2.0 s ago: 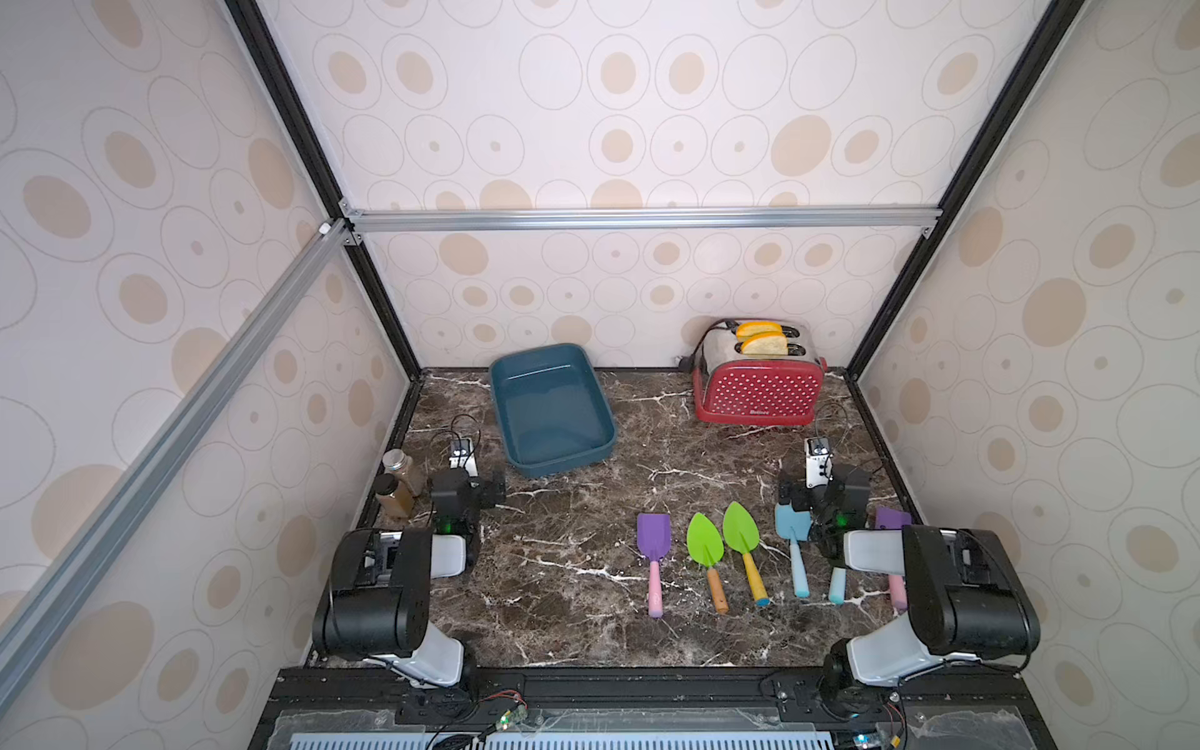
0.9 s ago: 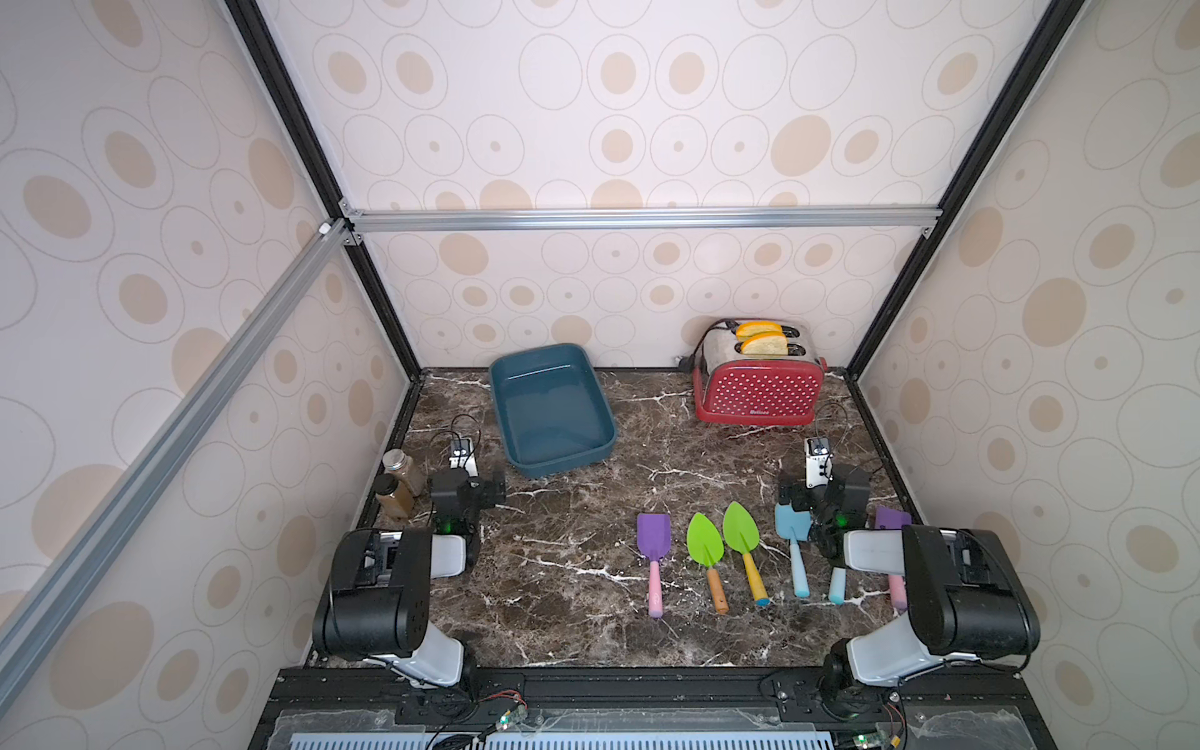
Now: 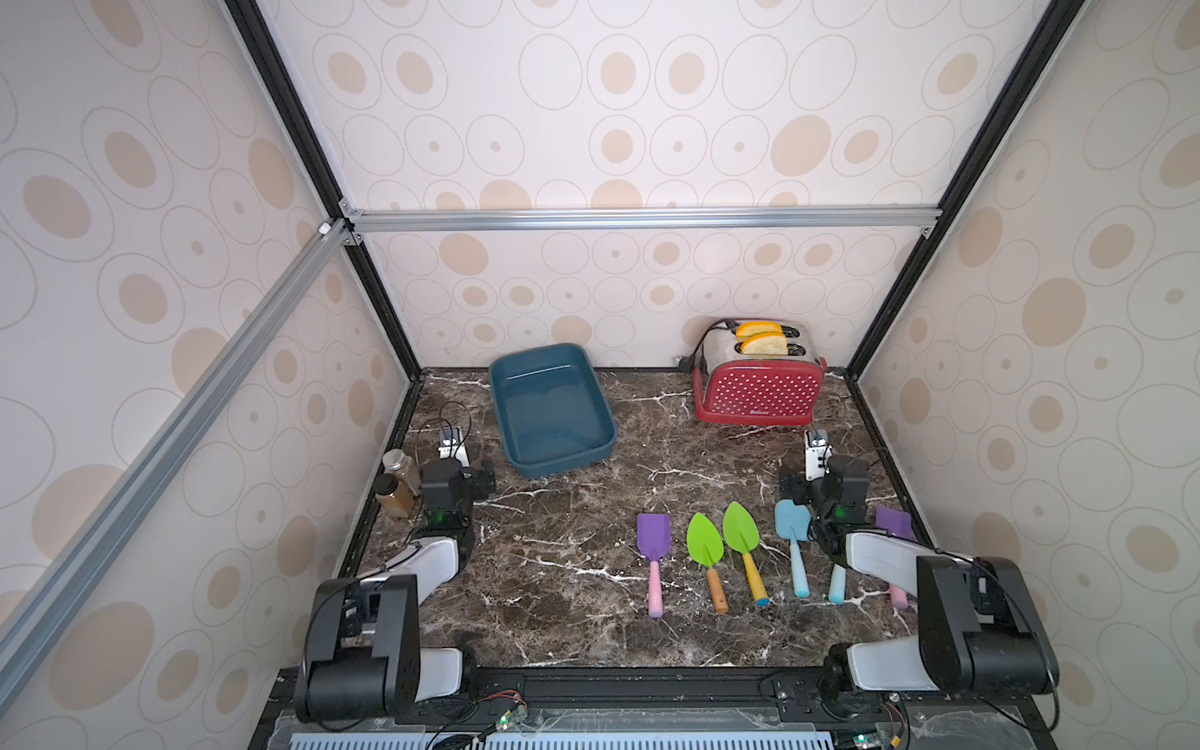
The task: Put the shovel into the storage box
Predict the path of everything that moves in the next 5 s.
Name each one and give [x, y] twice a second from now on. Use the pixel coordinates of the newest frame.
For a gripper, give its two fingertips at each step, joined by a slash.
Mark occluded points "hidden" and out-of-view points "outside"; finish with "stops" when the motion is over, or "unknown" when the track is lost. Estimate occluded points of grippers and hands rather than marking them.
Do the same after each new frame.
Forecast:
teal storage box: [551, 409] [551, 409] [551, 409] [554, 409] [567, 414] [575, 423] [574, 441] [572, 452] stops
robot's left gripper: [441, 461]/[483, 456] [455, 391]/[492, 383] [491, 423]/[518, 414] [503, 432]/[521, 426] [519, 430]/[522, 429] [523, 437]/[526, 436] [519, 456]/[522, 455] [509, 471]/[520, 469] [503, 419]/[521, 416] [521, 434]/[547, 431] [521, 430]/[547, 427]
robot's right gripper: [784, 464]/[832, 459] [744, 436]/[791, 422] [731, 462]/[779, 444] [735, 465]/[783, 447] [741, 465]/[791, 448] [745, 466]/[795, 449] [745, 467]/[795, 450] [738, 471]/[787, 453] [727, 485]/[772, 468] [669, 559]/[704, 535] [642, 585]/[676, 563]

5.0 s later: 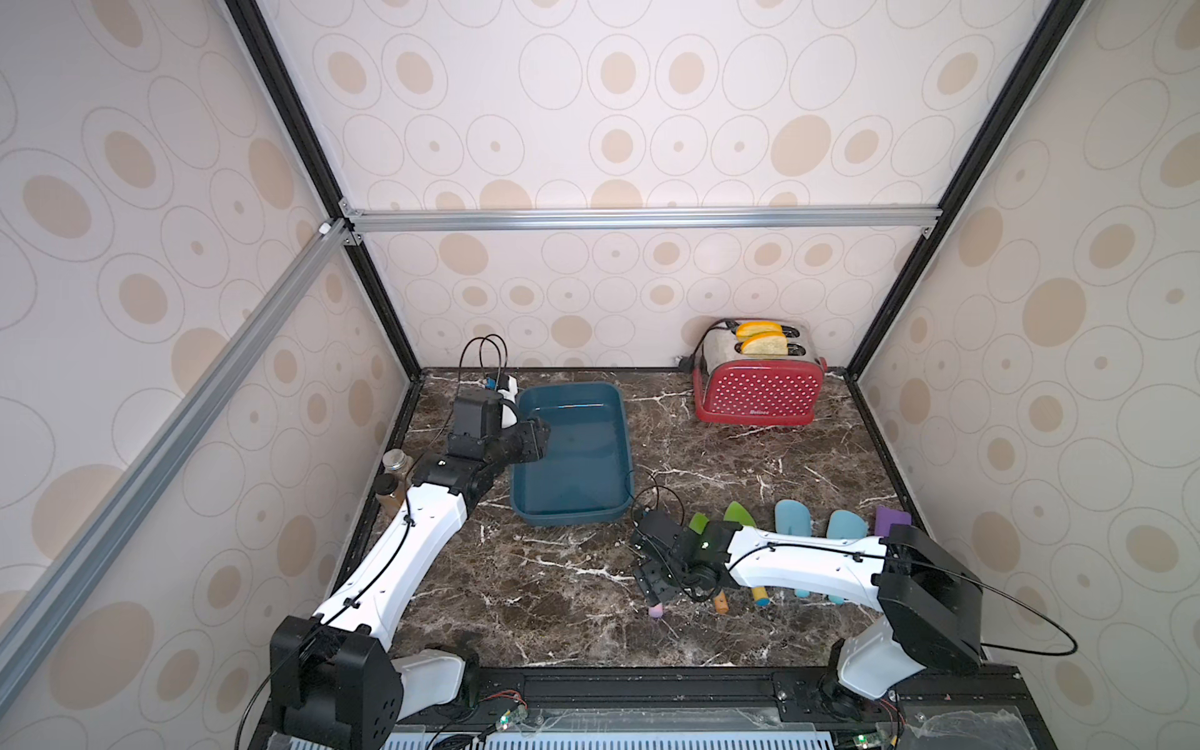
purple shovel with pink handle: [654, 559] [654, 559] [651, 564] [663, 558] [651, 521] [625, 486] [619, 472] [618, 465] [606, 446] [595, 432] [601, 448]
robot's left gripper: [521, 431]/[547, 427] [519, 431]/[546, 427] [518, 430]/[546, 426] [532, 447]/[559, 442] [559, 457]/[581, 452] [570, 458]/[589, 453] [581, 454]/[589, 452] [589, 447]/[590, 446] [578, 405]/[579, 404] [582, 412]/[583, 412] [589, 420]/[592, 420]
robot's right gripper: [642, 584]/[676, 563] [650, 594]/[675, 578] [659, 592]/[669, 586] [681, 596]/[691, 590] [660, 540]/[670, 532] [641, 507]/[650, 499] [634, 500]/[643, 491] [630, 501]/[642, 490] [666, 484]/[694, 465] [722, 513]/[755, 498] [713, 546]/[744, 533]

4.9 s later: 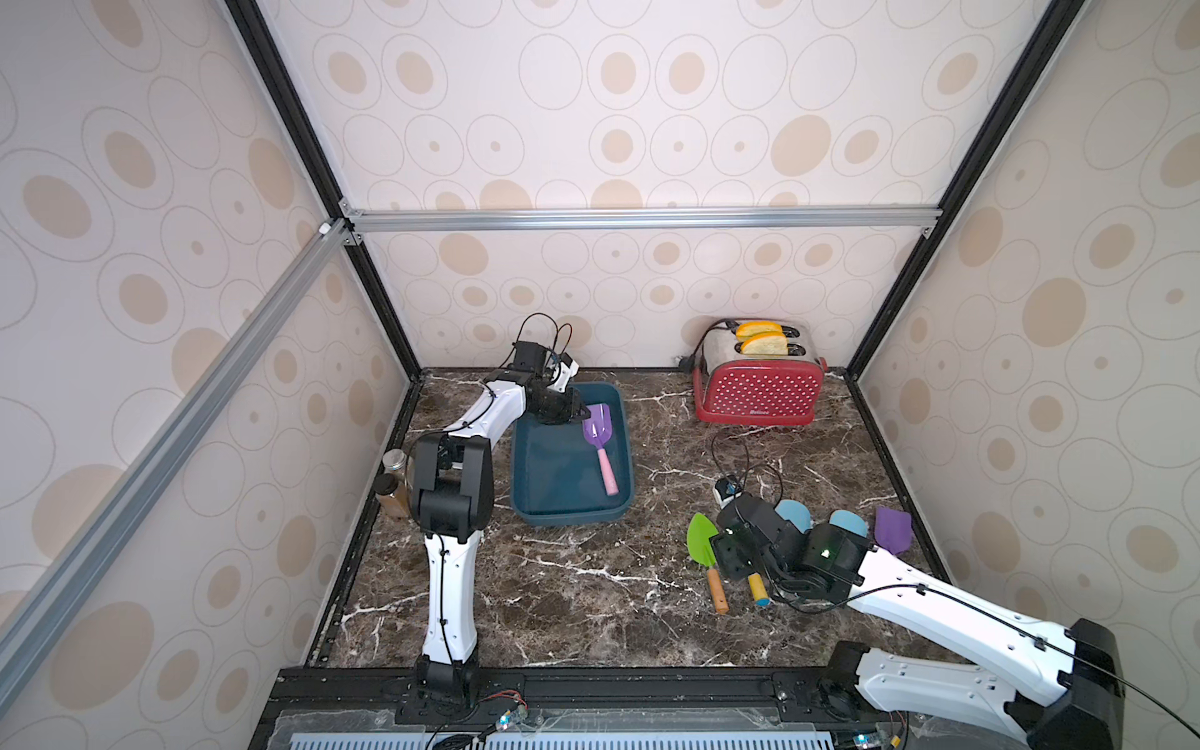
green shovel with wooden handle: [709, 559] [709, 559] [709, 559] [709, 559] [708, 559] [699, 546] [672, 486] [657, 477] [654, 475] [649, 476] [605, 447]
robot's left gripper: [587, 416]/[590, 415] [593, 434]/[600, 433] [584, 416]/[597, 415] [570, 388]/[587, 387] [570, 394]/[588, 392] [575, 412]/[595, 408] [613, 446]/[632, 444] [618, 447]/[632, 445] [632, 445]/[635, 445] [633, 452]/[633, 451] [573, 377]/[574, 377]
robot's right gripper: [715, 543]/[746, 529] [712, 552]/[743, 539] [714, 553]/[746, 540] [710, 578]/[734, 568] [707, 592]/[722, 585] [713, 590]/[724, 585] [681, 514]/[692, 507] [671, 503]/[681, 496] [665, 502]/[675, 495] [659, 504]/[682, 487] [706, 520]/[733, 505]

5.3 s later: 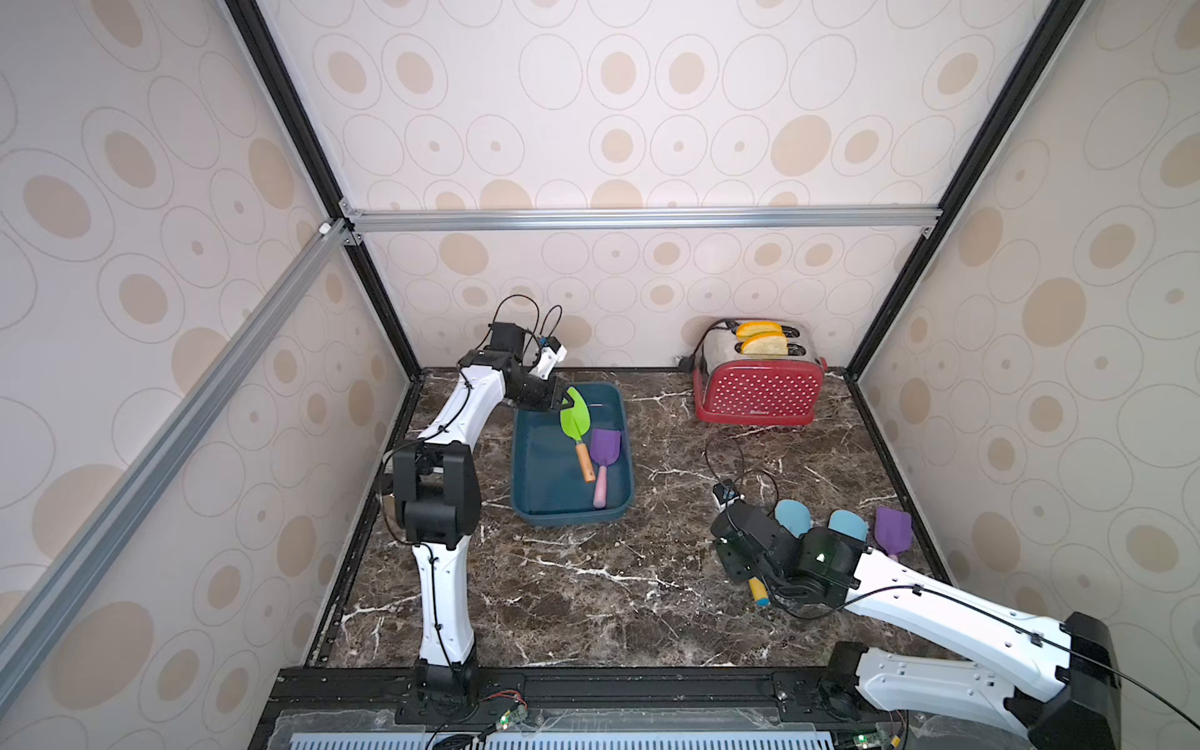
green shovel with wooden handle: [579, 429] [572, 448] [575, 461] stops
green shovel with yellow handle: [746, 549] [746, 549] [746, 549] [746, 549] [746, 549] [741, 543] [726, 516] [694, 487] [677, 481] [637, 443] [591, 414]
robot's left gripper: [570, 404]/[571, 404] [569, 425]/[570, 425] [566, 438]/[576, 438] [553, 404]/[568, 405] [571, 405]/[590, 405] [579, 420]/[598, 419] [624, 455]/[643, 457] [641, 458]/[658, 458] [654, 459]/[658, 459] [649, 449]/[649, 449] [578, 386]/[579, 386]
robot's right gripper: [722, 543]/[749, 529] [727, 555]/[754, 543] [724, 556]/[752, 545] [735, 549]/[768, 538] [743, 567]/[772, 560] [737, 572]/[749, 570] [724, 538]/[735, 535] [696, 507]/[707, 502] [678, 506]/[688, 500] [675, 504]/[698, 489] [739, 543]/[768, 532]

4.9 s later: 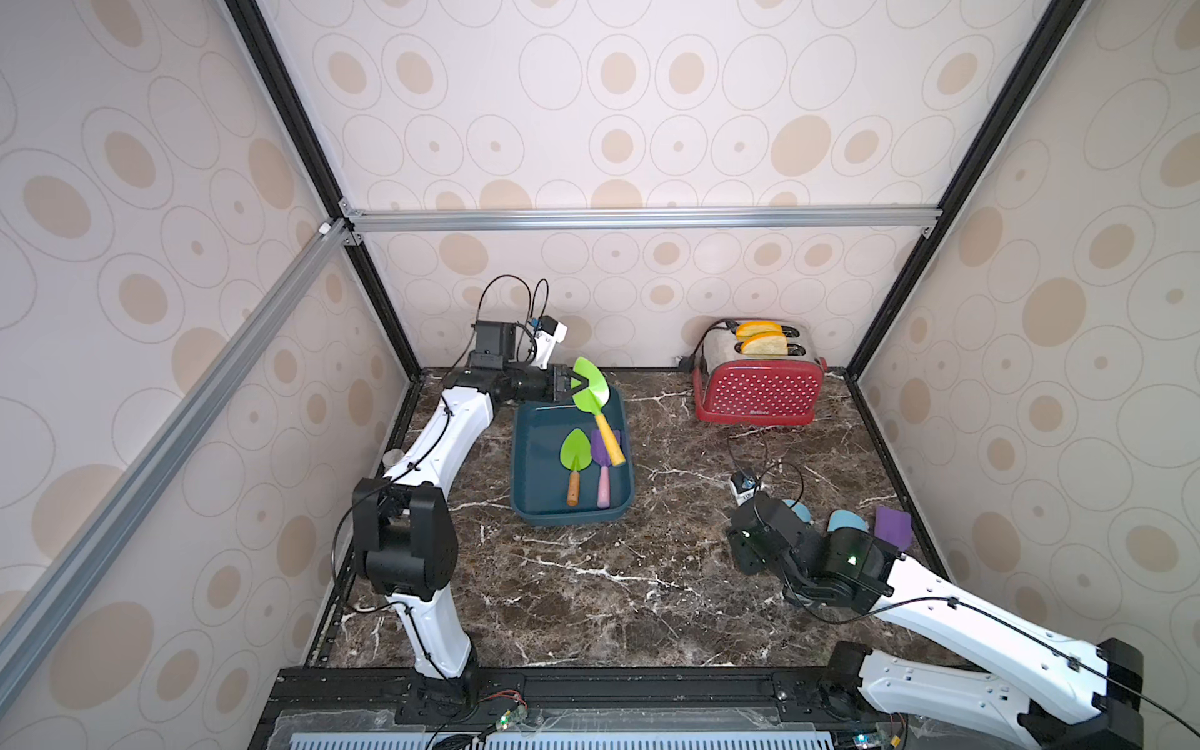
green shovel with yellow handle: [598, 405] [563, 452] [557, 462] [559, 465] [556, 467] stops
light blue shovel: [795, 544] [795, 544] [795, 544] [795, 544] [795, 544] [795, 544] [793, 543] [770, 527] [724, 493] [690, 474] [673, 479]
robot's left gripper: [587, 384]/[588, 384] [561, 431]/[562, 431] [555, 443]/[556, 443] [554, 444]/[558, 445] [552, 442]/[561, 442] [557, 402]/[573, 405] [567, 418]/[584, 421] [582, 422]/[600, 424] [640, 450]/[657, 453] [649, 450]/[665, 451] [661, 453]/[663, 453]
robot's right gripper: [732, 530]/[761, 518] [751, 564]/[781, 557] [763, 567]/[801, 562] [795, 567]/[832, 575] [780, 561]/[815, 569] [779, 564]/[812, 575] [778, 563]/[799, 569] [773, 567]/[784, 569] [719, 515]/[730, 513] [694, 506]/[705, 502] [683, 509]/[693, 505]

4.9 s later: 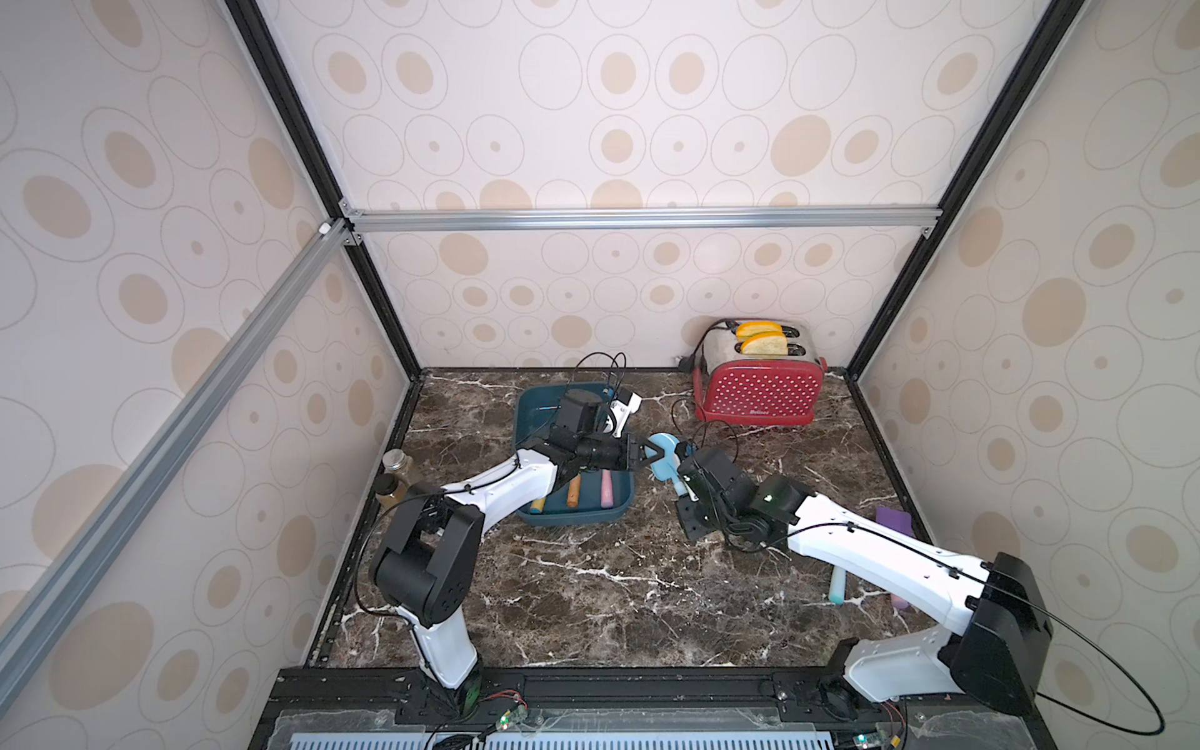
light blue shovel: [673, 478] [672, 480] [626, 426] [605, 447] [605, 455] stops
light blue shovel: [844, 551] [844, 551] [844, 551] [844, 551] [844, 551] [844, 551] [844, 551] [844, 551] [844, 551] [838, 548] [812, 535]
robot's left gripper: [657, 454]/[663, 454] [662, 454]/[664, 454] [615, 398]/[617, 398] [594, 423]/[595, 422] [593, 435]/[598, 434] [589, 434]/[599, 432] [584, 399]/[598, 398] stops
robot's right gripper: [682, 508]/[693, 504] [676, 511]/[695, 502] [736, 513]/[766, 503] [789, 552]/[823, 550] [795, 559]/[830, 559] [805, 552]/[846, 554] [841, 542]/[882, 554] [821, 565]/[857, 579] [817, 566]/[852, 586] [818, 565]/[834, 575] [799, 554]/[810, 560]

